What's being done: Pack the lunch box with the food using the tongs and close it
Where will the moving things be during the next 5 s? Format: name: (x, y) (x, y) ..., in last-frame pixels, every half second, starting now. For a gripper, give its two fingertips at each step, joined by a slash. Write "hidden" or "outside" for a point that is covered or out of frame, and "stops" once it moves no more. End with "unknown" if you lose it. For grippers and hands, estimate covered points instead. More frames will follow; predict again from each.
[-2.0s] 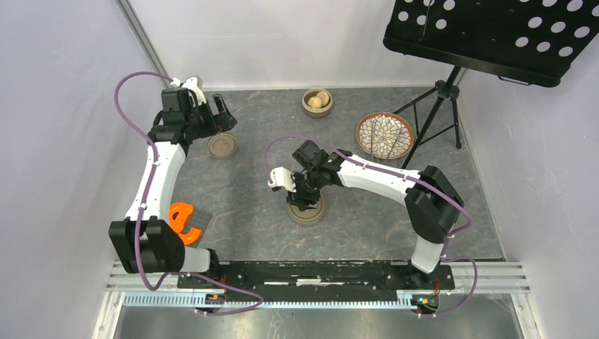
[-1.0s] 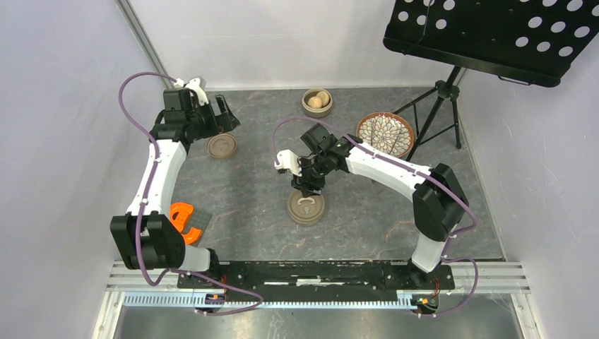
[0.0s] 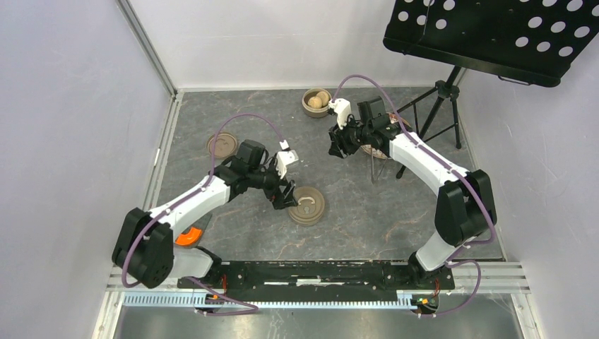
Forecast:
round brown lid with loop handle: (222, 145) (222, 145) (222, 145) (222, 145) (221, 145) (220, 145) (238, 116) (263, 73) (290, 86) (292, 89) (292, 92)
robot's left gripper: (288, 184)/(297, 203) (290, 179)/(299, 194) (254, 143)/(268, 154) (229, 149)/(237, 156) (228, 155)/(230, 158) (229, 158)/(229, 158) (247, 128)/(247, 128) (265, 79)/(265, 79) (283, 102)/(283, 102) (289, 100)/(289, 100) (290, 105)/(290, 105)
robot's right gripper: (329, 152)/(336, 145) (329, 153)/(335, 146) (329, 152)/(335, 145) (326, 149)/(332, 141) (325, 145)/(331, 138) (319, 145)/(327, 136) (311, 130)/(320, 121) (310, 101)/(320, 90) (315, 94)/(323, 78) (307, 95)/(317, 81) (301, 86)/(310, 77)

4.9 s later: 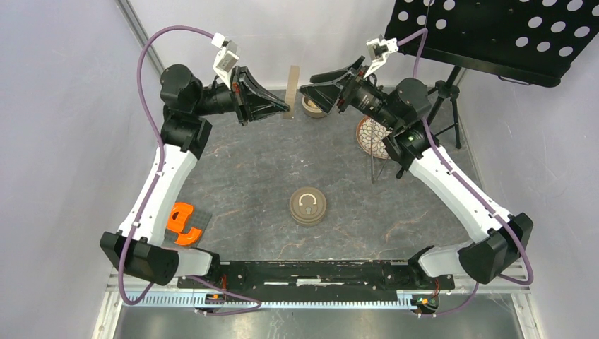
round brown lid with loop handle: (292, 92) (293, 92) (289, 83) (282, 61) (293, 57) (296, 56) (296, 72) (291, 100) (295, 119) (314, 103) (314, 91)
robot's left gripper: (290, 105)/(290, 105) (292, 106)/(292, 106) (289, 96)/(289, 96) (285, 69)/(285, 69) (296, 65)/(296, 65) (301, 63)/(301, 63) (282, 56)/(292, 68) (245, 57)/(264, 63) (233, 71)/(256, 74) (232, 79)/(256, 83) (230, 83)/(255, 86)
robot's right gripper: (301, 86)/(311, 77) (295, 90)/(305, 81) (319, 73)/(328, 71) (307, 68)/(314, 70) (302, 53)/(305, 60) (303, 56)/(303, 57) (307, 72)/(307, 72) (299, 99)/(299, 99) (299, 120)/(299, 120) (317, 99)/(317, 99) (318, 86)/(318, 86)

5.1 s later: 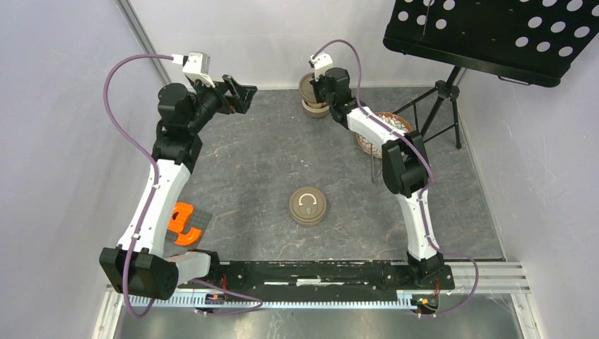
round brown lid with loop handle: (314, 89) (316, 96) (317, 99) (317, 100) (316, 107) (314, 121) (309, 149) (308, 159) stops
round brown container with buns: (317, 102) (317, 102) (317, 102) (317, 103) (316, 110) (314, 125) (309, 152) (308, 162) stops
robot's left gripper: (230, 83)/(254, 86) (228, 83)/(252, 87) (227, 84)/(251, 87) (228, 85)/(252, 88) (227, 85)/(252, 88) (228, 85)/(252, 88) (233, 101)/(256, 106) (241, 117)/(262, 126) (259, 133)/(272, 150) (290, 153)/(296, 169) (300, 155)/(303, 164)
robot's right gripper: (317, 85)/(317, 85) (319, 92)/(319, 92) (320, 93)/(320, 93) (319, 96)/(319, 96) (318, 102)/(318, 102) (315, 120)/(315, 120) (310, 153)/(310, 153) (308, 159)/(310, 157) (308, 149)/(313, 144) (317, 147)/(321, 144) (317, 150)/(320, 149)

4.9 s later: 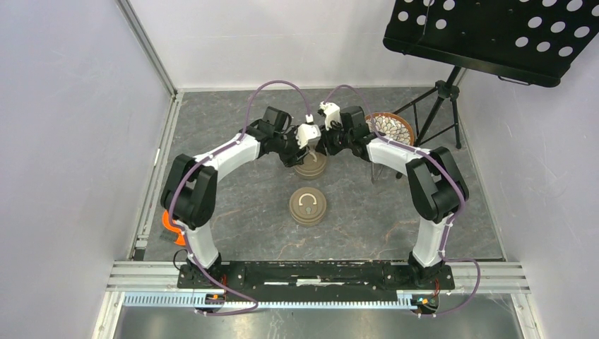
round brown lid with loop handle: (311, 160) (312, 160) (311, 160) (310, 160) (310, 160) (313, 160) (315, 158) (314, 158) (302, 162) (274, 179) (271, 198)
round brown container with buns: (311, 163) (312, 163) (311, 163) (310, 163) (310, 163) (313, 163) (315, 161) (314, 161) (302, 165) (275, 181) (272, 201)
robot's left gripper: (300, 151)/(303, 163) (300, 154)/(303, 165) (303, 141)/(308, 157) (305, 139)/(308, 145) (305, 150)/(308, 155) (301, 154)/(305, 163) (295, 137)/(304, 148) (285, 131)/(297, 142) (267, 124)/(281, 133) (238, 128)/(254, 133) (224, 132)/(240, 133)
robot's right gripper: (317, 149)/(320, 147) (316, 152)/(319, 149) (314, 149)/(321, 144) (314, 154)/(322, 147) (313, 159)/(323, 151) (319, 155)/(327, 149) (321, 148)/(327, 143) (326, 152)/(332, 147) (309, 154)/(312, 152) (277, 167)/(278, 164) (267, 185)/(265, 182)

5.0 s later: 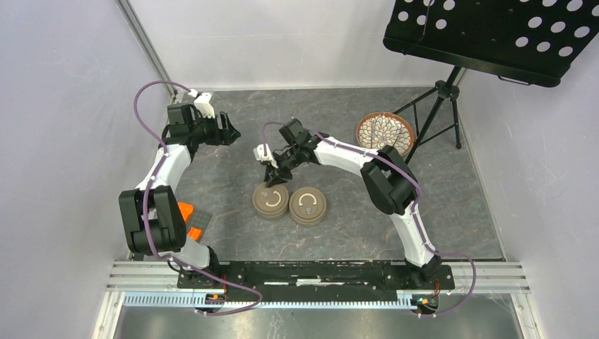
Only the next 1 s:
round brown lid with loop handle: (271, 199) (270, 213) (270, 214)
round brown container with buns: (271, 202) (271, 215) (271, 215)
robot's right gripper: (266, 187)/(265, 183) (258, 205)/(253, 200) (262, 183)/(254, 159)

